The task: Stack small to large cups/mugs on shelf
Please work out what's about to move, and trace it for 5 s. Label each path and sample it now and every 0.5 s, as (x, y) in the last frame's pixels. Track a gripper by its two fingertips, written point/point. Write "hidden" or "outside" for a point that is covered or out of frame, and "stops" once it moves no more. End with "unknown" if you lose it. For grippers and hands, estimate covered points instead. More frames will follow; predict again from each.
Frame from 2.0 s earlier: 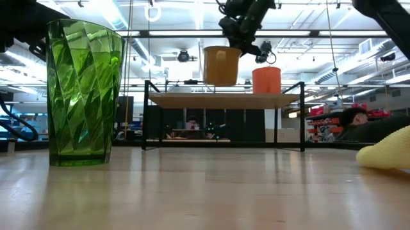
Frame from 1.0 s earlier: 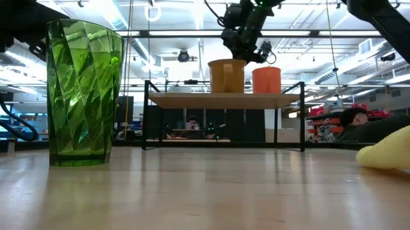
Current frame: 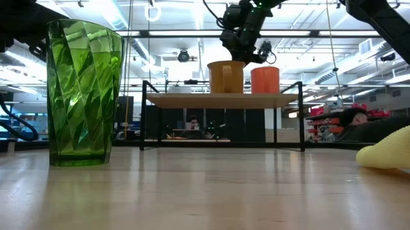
robot's left gripper: (71, 23)/(70, 22) (70, 23)/(70, 23) (70, 23)/(70, 23) (71, 24)/(69, 22) (72, 11)/(70, 10) outside outside outside (86, 12)/(86, 11) (74, 28)/(74, 27) (81, 49)/(84, 45)
robot's right gripper: (233, 75)/(233, 75) (232, 74)/(234, 75) (230, 73)/(234, 76) (226, 60)/(231, 62) (243, 22)/(247, 26) outside (311, 16)/(312, 22) (342, 65)/(340, 72) (336, 67)/(335, 73) stops

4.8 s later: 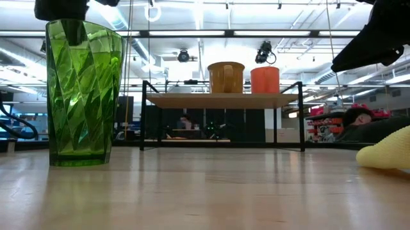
tall green tumbler: (84, 92) (75, 92) (65, 91) (69, 92) (72, 92) (72, 92) (73, 92) (73, 91) (119, 61) (164, 38) (182, 31)
robot's left gripper: (76, 45)/(78, 41) (87, 50)/(91, 45) (82, 51)/(86, 46) (69, 53)/(73, 49) (69, 53)/(73, 49) (73, 59)/(77, 55) (71, 64)/(74, 61) (74, 62)/(75, 61) (108, 37)/(108, 36) (154, 15)/(154, 14) (164, 21)/(164, 21)
robot's right gripper: (334, 66)/(333, 72) (334, 66)/(333, 72) (334, 66)/(333, 71) (334, 66)/(333, 71) (334, 66)/(333, 71) (334, 66)/(333, 71) (334, 65)/(333, 71) (334, 65)/(333, 71) (334, 65)/(333, 71) (334, 65)/(333, 71) (327, 61)/(327, 66)

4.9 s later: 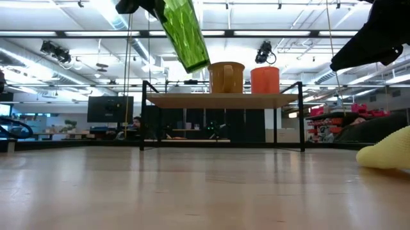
brown mug: (226, 79) (226, 79) (226, 79) (226, 79) (226, 79) (226, 79) (226, 79) (226, 79) (223, 79) (220, 79) (218, 79)
tall green tumbler: (183, 31) (180, 32) (178, 33) (178, 33) (178, 33) (177, 36) (177, 37) (177, 38) (179, 47) (175, 52) (167, 52)
wooden shelf with black frame: (222, 109) (222, 109) (222, 109) (222, 109) (222, 109) (222, 109) (222, 109) (222, 109) (219, 109) (216, 109) (213, 109)
robot's left gripper: (163, 21)/(163, 21) (164, 22)/(164, 22) (160, 24)/(160, 24) (160, 24)/(160, 24) (160, 24)/(160, 23) (159, 26)/(159, 26) (158, 27)/(159, 26) (158, 27)/(159, 26) (164, 38)/(164, 38) (162, 40)/(162, 40) (152, 37)/(152, 37)
robot's right gripper: (333, 65)/(332, 70) (309, 84)/(310, 84) (322, 82)/(322, 82) (334, 67)/(334, 67) (339, 71)/(339, 71) (333, 83)/(333, 83) (318, 90)/(318, 90) (309, 96)/(309, 96) (299, 100)/(299, 100) (290, 101)/(290, 101) (292, 106)/(292, 106)

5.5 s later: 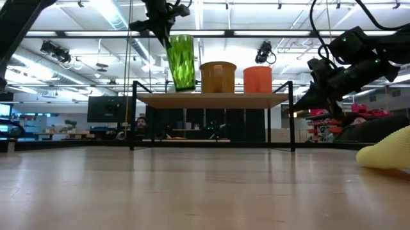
tall green tumbler: (181, 63) (179, 65) (179, 68) (179, 66) (179, 63) (179, 63) (180, 63) (178, 66) (174, 62) stops
robot's left gripper: (166, 47)/(166, 47) (165, 51)/(165, 51) (165, 54)/(166, 54) (166, 53)/(166, 53) (163, 47)/(164, 47) (164, 47)/(164, 47) (165, 47)/(165, 47) (162, 52)/(163, 52) (158, 46)/(159, 46) (159, 46)/(160, 46) (155, 50)/(156, 50)

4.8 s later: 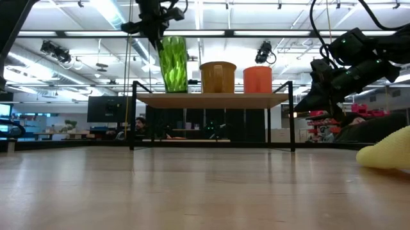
robot's left gripper: (158, 51)/(158, 51) (155, 49)/(156, 49) (154, 50)/(158, 48) (153, 50)/(158, 48) (155, 37)/(161, 35) outside (104, 16)/(108, 15) (105, 32)/(107, 31) (102, 39)/(102, 36) outside outside
robot's right gripper: (295, 111)/(296, 111) (296, 111)/(296, 111) (296, 111)/(296, 111) (296, 111)/(296, 111) (296, 112)/(296, 112) (297, 112)/(297, 113) (301, 118)/(301, 118) (303, 87)/(303, 89) (336, 30)/(336, 32) outside outside

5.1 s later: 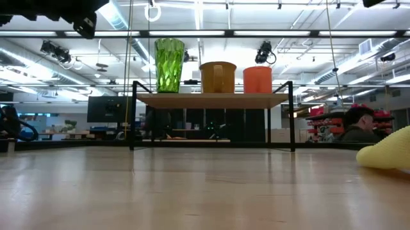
robot's left gripper: outside (109, 4)/outside (100, 7)/(95, 2) (93, 7)/(88, 1) (92, 5)/outside (97, 23)/(92, 18) (98, 44)/(94, 40) (98, 56)/(94, 53) (99, 52)/(95, 49) stops
robot's right gripper: outside outside outside outside outside outside outside (368, 6)/(365, 8) stops

